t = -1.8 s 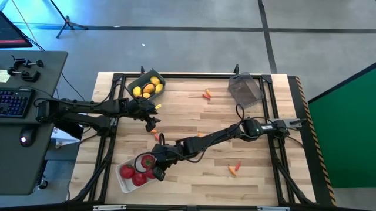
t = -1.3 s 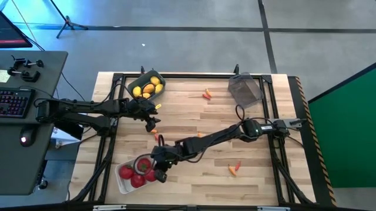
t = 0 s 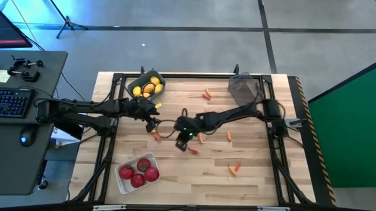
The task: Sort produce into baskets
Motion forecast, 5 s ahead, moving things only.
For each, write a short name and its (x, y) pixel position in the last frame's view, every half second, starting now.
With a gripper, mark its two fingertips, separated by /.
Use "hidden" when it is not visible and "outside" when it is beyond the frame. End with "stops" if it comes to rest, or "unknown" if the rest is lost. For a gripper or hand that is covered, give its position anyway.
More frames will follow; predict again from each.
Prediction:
orange chili pepper: (200, 137) (200, 137) (200, 137) (200, 137) hidden hidden hidden hidden hidden (241, 87) (241, 87)
robot's left gripper: (160, 115)/(162, 121) (159, 114)/(163, 119) (165, 111)/(166, 113) (171, 112)/(171, 112) (173, 112)/(173, 112) stops
robot's right gripper: (177, 140)/(177, 140) (196, 125)/(196, 125) (202, 117)/(203, 116) (200, 136)/(204, 133) (198, 137)/(201, 134) (200, 123)/(200, 123) (229, 85)/(229, 85) (237, 84)/(237, 84) (237, 85)/(242, 85) (210, 84)/(213, 81) (204, 99)/(207, 96)

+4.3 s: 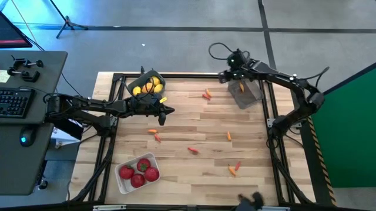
red chili pepper: (206, 97) (206, 97) (206, 97) (206, 97) (202, 97) (230, 88) hidden hidden (237, 89) stops
robot's right gripper: (224, 76)/(229, 75) (206, 97)/(209, 94) (205, 100)/(208, 97) (205, 101)/(207, 98) (202, 99)/(202, 99) (231, 91)/(231, 91) (238, 90)/(238, 90) (235, 90)/(236, 90) (230, 86)/(235, 85) (225, 119)/(226, 118) (228, 135)/(233, 134)

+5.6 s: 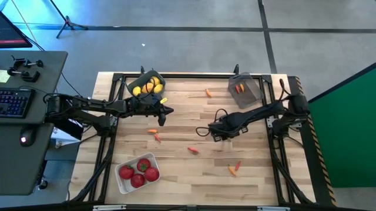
orange chili pepper: hidden (228, 137) hidden hidden (239, 93) (239, 93) (239, 93) (239, 93) hidden hidden (239, 93)
robot's right gripper: (225, 136)/(230, 134) (222, 130)/(223, 129) (237, 93)/(237, 93) (238, 89)/(238, 89) (233, 86)/(239, 84) (208, 97)/(213, 93) (198, 141)/(201, 135) (194, 154)/(196, 149) (194, 150)/(194, 149) (204, 113)/(204, 112) (236, 87)/(237, 87)

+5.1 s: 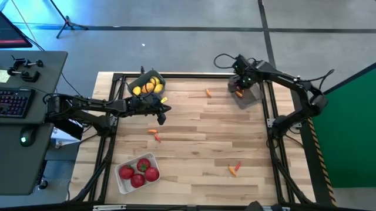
orange chili pepper: (208, 93) (208, 93) (208, 93) hidden hidden (210, 92) (222, 93) (234, 94) (243, 95) stops
robot's right gripper: (240, 88)/(240, 88) (245, 98)/(246, 97) (226, 83)/(232, 81) (208, 93)/(212, 91) (206, 95)/(210, 94) (211, 90)/(212, 90) (243, 91)/(243, 91) (245, 95)/(245, 95) (239, 92)/(246, 92) (237, 132)/(243, 133) (236, 160)/(243, 162)

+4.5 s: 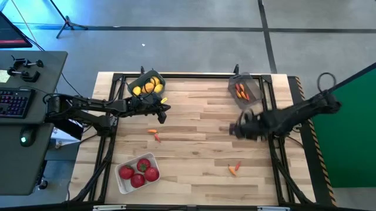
robot's left gripper: (171, 107)/(171, 107) (171, 107)/(171, 107) (171, 109)/(171, 109) (170, 110)/(170, 110) (171, 110)/(171, 110) (171, 110)/(171, 110) (167, 117)/(167, 117) (158, 125)/(158, 126) (157, 133)/(155, 136) (157, 136)/(155, 139) (160, 131)/(158, 134)
robot's right gripper: (238, 135)/(244, 136) (236, 161)/(242, 163) (234, 165)/(241, 167) (234, 165)/(237, 166) (227, 132)/(228, 132) (240, 90)/(240, 90) (240, 89)/(240, 89) (238, 90)/(244, 89) (238, 83)/(245, 82) stops

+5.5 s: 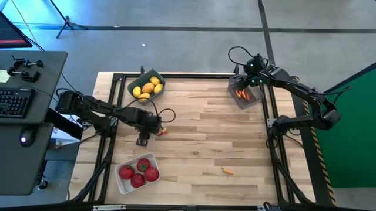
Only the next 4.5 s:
orange chili pepper: hidden hidden hidden hidden hidden (239, 95) (240, 93) (239, 94) (243, 98) (247, 101)
robot's left gripper: (150, 130)/(149, 136) (148, 129)/(148, 134) (150, 131)/(150, 132) (182, 115)/(182, 115) (223, 94)/(223, 94) (239, 89)/(239, 89) (239, 87)/(239, 87) (240, 88)/(240, 88) (242, 91)/(243, 93) (242, 85)/(244, 89)
robot's right gripper: (239, 83)/(246, 81) (238, 82)/(245, 80) (240, 83)/(246, 80) (243, 82)/(248, 79) stops

